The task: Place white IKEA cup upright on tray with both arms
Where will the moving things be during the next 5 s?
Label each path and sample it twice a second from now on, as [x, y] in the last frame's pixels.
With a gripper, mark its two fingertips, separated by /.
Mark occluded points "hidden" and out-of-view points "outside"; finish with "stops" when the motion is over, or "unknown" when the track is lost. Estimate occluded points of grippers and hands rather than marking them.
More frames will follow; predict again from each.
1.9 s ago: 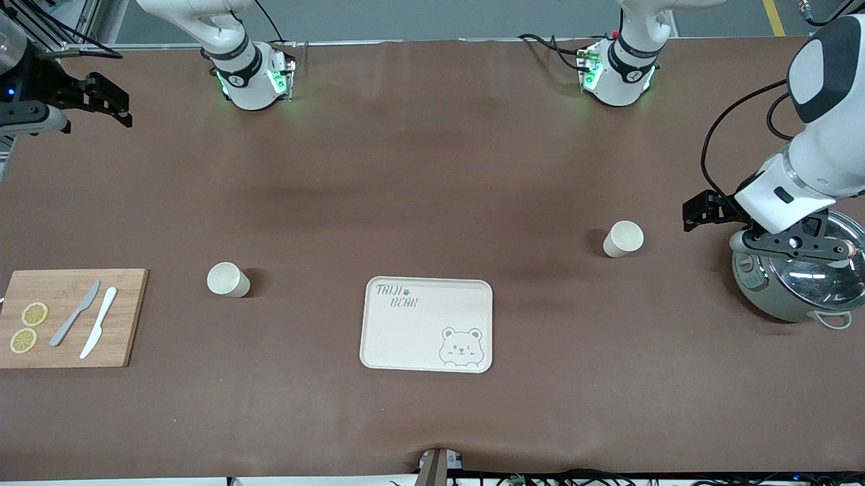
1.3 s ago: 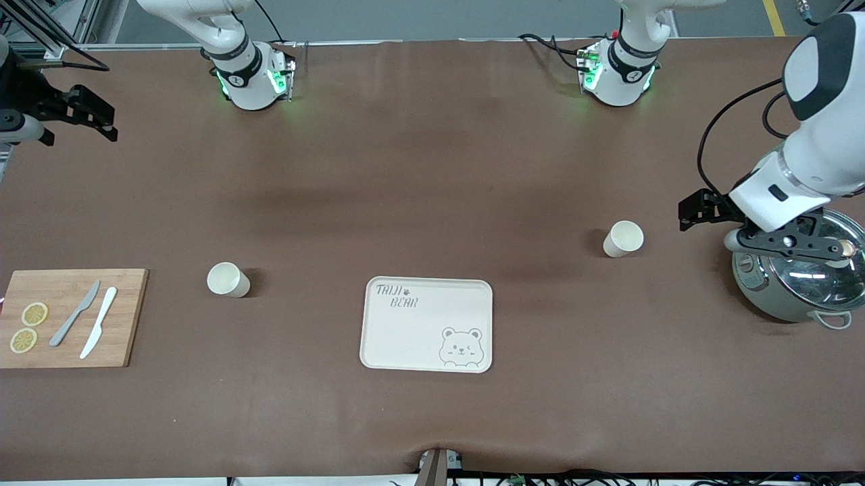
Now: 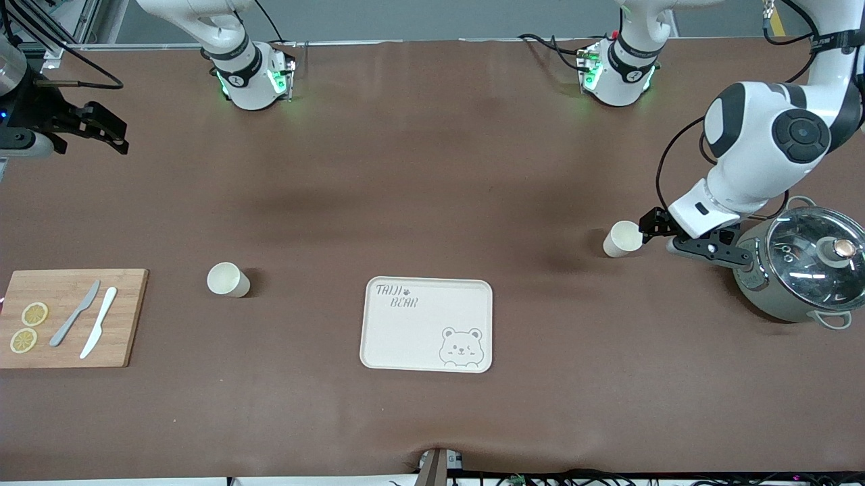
white cup: [623, 239] [623, 239] [623, 239] [623, 239] [623, 239] [623, 239] [623, 239] [624, 239] [627, 244] [616, 255] [580, 266]
robot's left gripper: [646, 240]/[689, 250] [657, 238]/[698, 248] [647, 239]/[686, 248] [634, 236]/[670, 246] [623, 235]/[659, 245] [620, 235]/[655, 245] [619, 238]/[653, 247] [632, 244]/[646, 248] [639, 248]/[641, 248] [632, 261]/[634, 262] [596, 271]/[598, 271]
robot's right gripper: [69, 150]/[125, 150] [70, 152]/[126, 151] [55, 150]/[112, 151] [49, 147]/[108, 147] [50, 152]/[109, 148] [56, 158]/[111, 155] [62, 161]/[115, 159] stops

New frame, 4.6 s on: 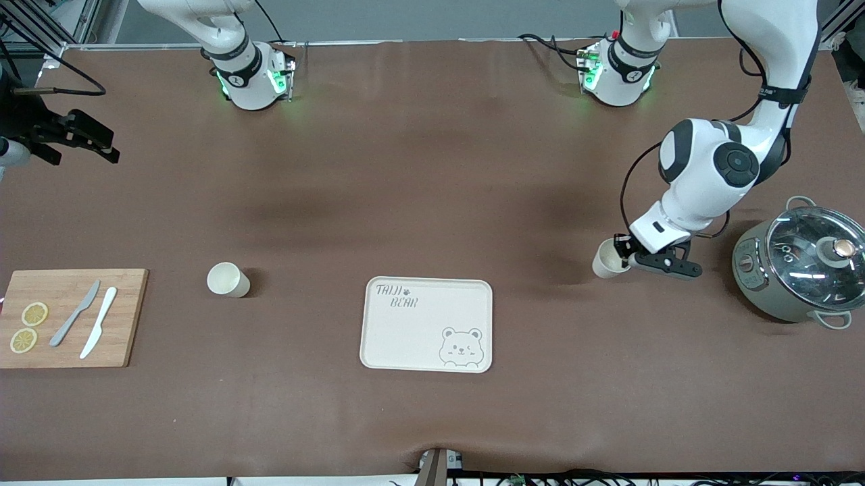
white cup: [612, 258] [569, 269] [526, 280] [484, 290] [472, 301] [459, 304] [458, 308] stops
robot's left gripper: [625, 264]/[627, 265] [585, 274]/[586, 274] [517, 282]/[519, 282] [495, 296]/[497, 297] [485, 306]/[487, 306] [471, 308]/[473, 308] [469, 313]/[470, 313] [469, 316]/[470, 316] stops
robot's right gripper: [63, 161]/[117, 159] [64, 161]/[117, 159] [65, 161]/[118, 159] [67, 162]/[120, 160] [71, 171]/[124, 170] [87, 200]/[138, 200] [114, 244]/[160, 243] [132, 262]/[176, 261] [142, 273]/[183, 273] [156, 285]/[195, 285] [165, 289]/[203, 288]

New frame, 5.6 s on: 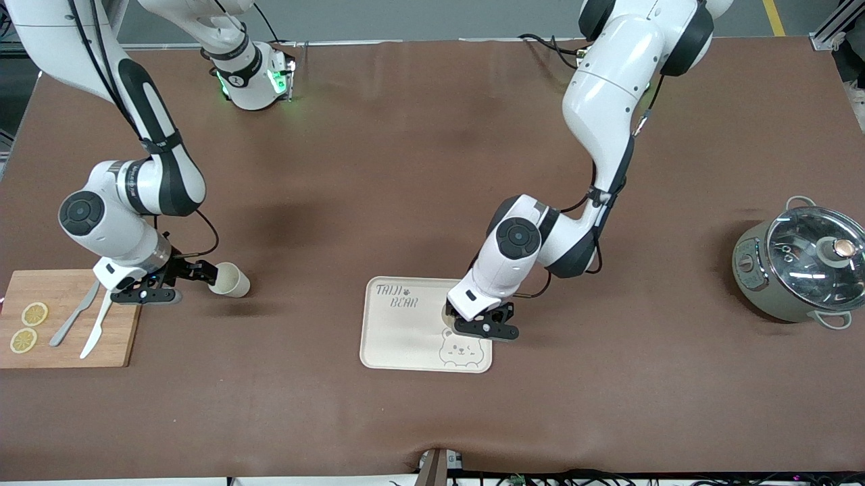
white cup: [228, 279] [228, 279] [228, 279] [228, 279] [228, 279] [227, 281] [223, 285] [221, 284] [223, 276] [257, 272] [305, 279]
robot's left gripper: [456, 319]/[483, 323] [471, 313]/[504, 317] [543, 323]/[586, 329] [614, 336]/[660, 343] [659, 323]/[708, 328] [685, 290]/[739, 295] [714, 239]/[769, 243] [718, 202]/[774, 206] [743, 189]/[801, 192] [742, 192]/[799, 195] [732, 212]/[789, 216]
robot's right gripper: [174, 283]/[212, 282] [184, 282]/[221, 280] [189, 284]/[226, 283] [190, 287]/[226, 286] [191, 288]/[227, 287] [201, 289]/[220, 289] [211, 290]/[213, 290] [211, 290]/[213, 290] [205, 278]/[207, 278] [245, 274]/[247, 274] [289, 273]/[290, 274]

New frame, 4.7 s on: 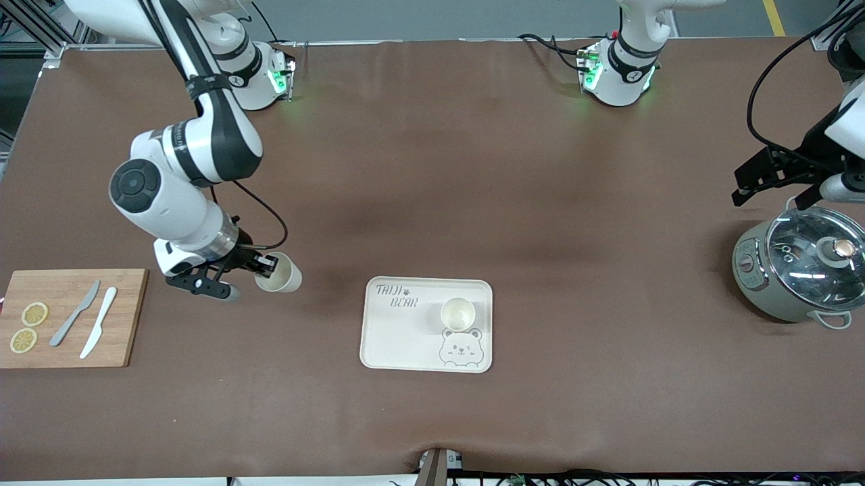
white cup: [278, 273] [322, 284] [362, 295] [379, 306] [380, 313] stops
robot's left gripper: [737, 201]/[795, 205] [731, 213]/[788, 217] [727, 213]/[785, 217] [725, 215]/[782, 219] [723, 215]/[780, 221] [716, 212]/[772, 219] [709, 210]/[764, 218] stops
robot's right gripper: [266, 273]/[268, 273] [313, 277]/[315, 277] [357, 291]/[358, 292] [373, 303]/[374, 304] [373, 311]/[374, 312] [374, 313]/[376, 314] [375, 313]/[376, 314] [364, 308]/[385, 320] [355, 302]/[386, 320] [311, 258]/[350, 275] [151, 202]/[200, 209]

